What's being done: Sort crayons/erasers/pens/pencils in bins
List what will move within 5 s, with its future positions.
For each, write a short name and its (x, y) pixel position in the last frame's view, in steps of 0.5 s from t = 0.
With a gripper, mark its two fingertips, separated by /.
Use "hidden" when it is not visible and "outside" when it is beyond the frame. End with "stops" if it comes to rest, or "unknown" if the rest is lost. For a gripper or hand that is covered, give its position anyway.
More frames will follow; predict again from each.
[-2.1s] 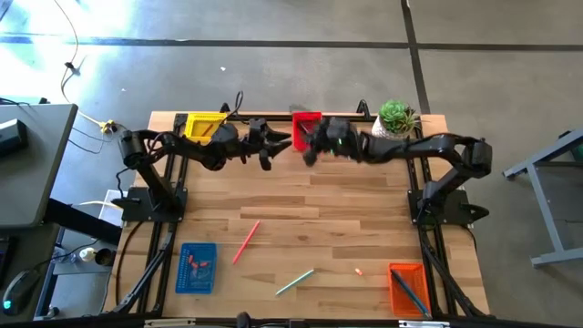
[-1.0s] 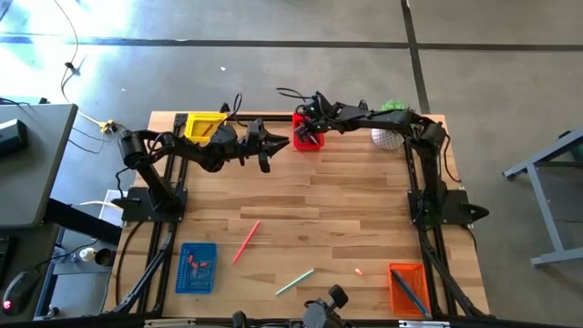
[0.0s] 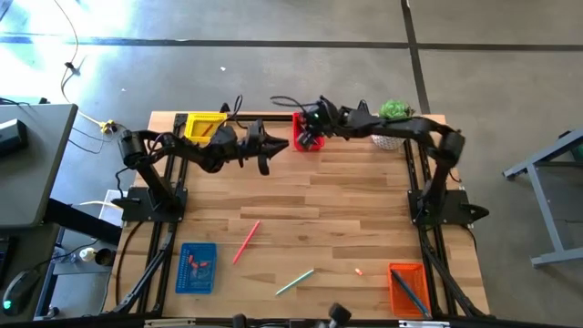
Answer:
small pink cap eraser: (358, 272) (358, 272) (358, 272) hidden hidden hidden hidden (323, 220) (315, 193) (307, 177) (303, 182)
robot's left gripper: (289, 142)/(289, 144) (289, 144)/(289, 146) (289, 145)/(289, 147) (289, 146)/(290, 148) (289, 146)/(290, 148) (289, 146)/(290, 148) (289, 145)/(290, 148) (289, 145)/(290, 148) (291, 159)/(290, 162) (306, 172)/(305, 181) (307, 172)/(306, 182)
robot's right gripper: (306, 126)/(306, 126) (324, 155)/(324, 155) (334, 206)/(334, 206) (360, 262)/(360, 261) (357, 279)/(363, 272) (359, 277)/(365, 271) (362, 270)/(362, 270) (348, 217)/(348, 217) (313, 183)/(313, 183) (306, 176)/(306, 176) (305, 183)/(305, 183)

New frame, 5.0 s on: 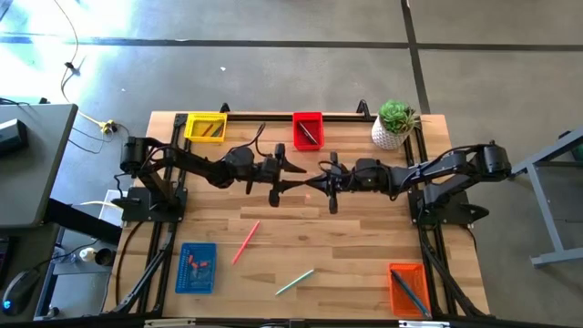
small pink cap eraser: (303, 182) (313, 193) (316, 192) (315, 192) (308, 196) (298, 202) (292, 205) (292, 206) (292, 206) (282, 209) (267, 216)
robot's left gripper: (307, 172)/(306, 182) (301, 188)/(300, 192) (295, 197)/(295, 197) (293, 198)/(293, 198) (294, 200)/(293, 203) (296, 200)/(295, 207) (295, 202)/(294, 205) (295, 206)/(294, 207) (295, 208)/(295, 208) (285, 207)/(285, 207) (248, 226)/(248, 226)
robot's right gripper: (305, 183)/(305, 183) (314, 192)/(314, 192) (321, 198)/(322, 192) (316, 197)/(317, 192) (309, 198)/(309, 197) (295, 204)/(295, 204) (295, 204)/(295, 203) (294, 205)/(294, 205) (295, 208)/(296, 201) (313, 196)/(315, 187) (315, 188)/(315, 187)

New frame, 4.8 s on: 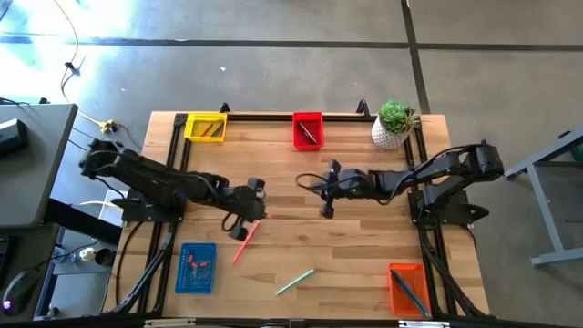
small pink cap eraser: (267, 216) hidden hidden hidden hidden hidden (199, 266) stops
pink pencil: (246, 242) (246, 242) (246, 242) (246, 242) (246, 242) (246, 242) (246, 242) (249, 245) (251, 248) (252, 240) (253, 231)
robot's left gripper: (268, 215)/(268, 215) (215, 253)/(215, 253) (198, 263)/(198, 263) (196, 262)/(195, 266) (198, 274)/(197, 280) (247, 261)/(248, 262) (243, 241)/(246, 249) (241, 245)/(243, 251) (243, 250)/(243, 250) (247, 256)/(247, 256) (251, 253)/(251, 253)
robot's right gripper: (307, 188)/(307, 187) (327, 181)/(327, 181) (322, 194)/(322, 194) (309, 210)/(309, 210) (312, 226)/(312, 226) (321, 233)/(321, 233) (327, 242)/(327, 242) stops

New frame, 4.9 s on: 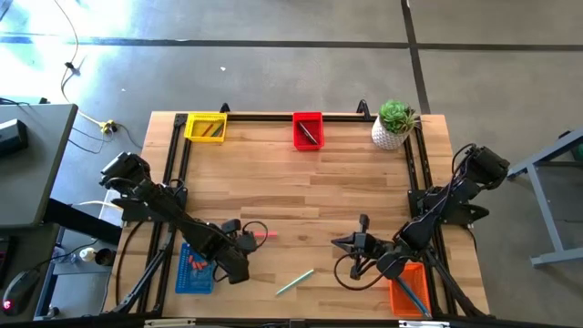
pink pencil: (252, 234) (254, 219) (254, 219) (253, 219) (253, 218) (257, 226) (262, 215) stops
robot's left gripper: (249, 253)/(249, 253) (260, 231)/(260, 233) (266, 215)/(265, 222) (259, 216)/(259, 219) (257, 219)/(257, 219) (262, 226)/(262, 226) (267, 232)/(267, 232) (243, 219)/(243, 219) stops
robot's right gripper: (331, 242)/(331, 242) (330, 240)/(330, 240) (329, 241)/(329, 241) (329, 241)/(329, 241) (329, 241)/(329, 241) (326, 241)/(326, 241) (309, 242)/(311, 236) (307, 243)/(310, 234) (306, 244)/(309, 234) (306, 244)/(309, 234) (301, 241)/(304, 231)

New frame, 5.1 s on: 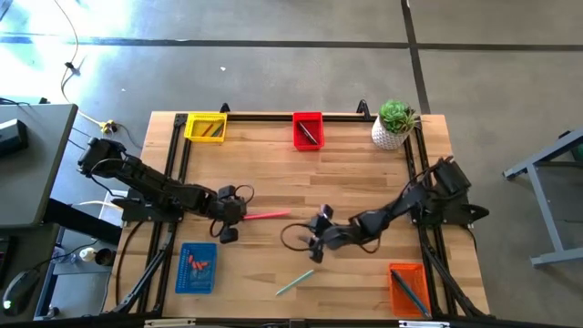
pink pencil: (266, 216) (266, 217) (266, 217) (266, 217) (267, 216) (273, 217) (305, 230) (351, 260) (394, 282) (410, 292) (409, 293)
robot's left gripper: (241, 219)/(241, 219) (242, 218)/(242, 218) (243, 218)/(243, 218) (244, 218)/(244, 218) (245, 217)/(245, 218) (246, 209)/(246, 216) (249, 209)/(251, 215) (257, 212)/(259, 218) (262, 209)/(264, 214) (263, 210)/(265, 216) (264, 214)/(266, 219)
robot's right gripper: (299, 237)/(302, 227) (292, 225)/(293, 212) (288, 221)/(289, 210) (287, 219)/(287, 215) (287, 220)/(287, 219) (288, 221)/(288, 220) (312, 233)/(312, 232) (373, 270)/(374, 269) (421, 306)/(423, 305) (418, 309)/(419, 309) (413, 310)/(418, 308)

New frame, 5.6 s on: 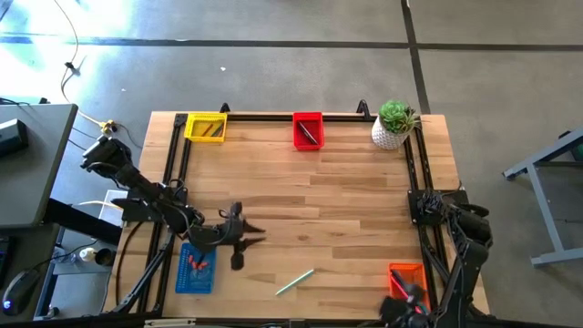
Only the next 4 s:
robot's left gripper: (266, 231)/(266, 236) (270, 285)/(270, 286) (276, 297)/(275, 303) (280, 287)/(281, 294) (278, 290)/(278, 291) (278, 291)/(278, 291) (282, 290)/(282, 290) (286, 290)/(286, 290) (288, 287)/(288, 288)
robot's right gripper: (391, 311)/(394, 306) (333, 304)/(333, 304) (310, 306)/(310, 306) (309, 304)/(309, 304) (311, 300)/(311, 300) (312, 296)/(313, 286) (312, 293)/(312, 280) (312, 288)/(312, 277) (313, 285)/(313, 284)

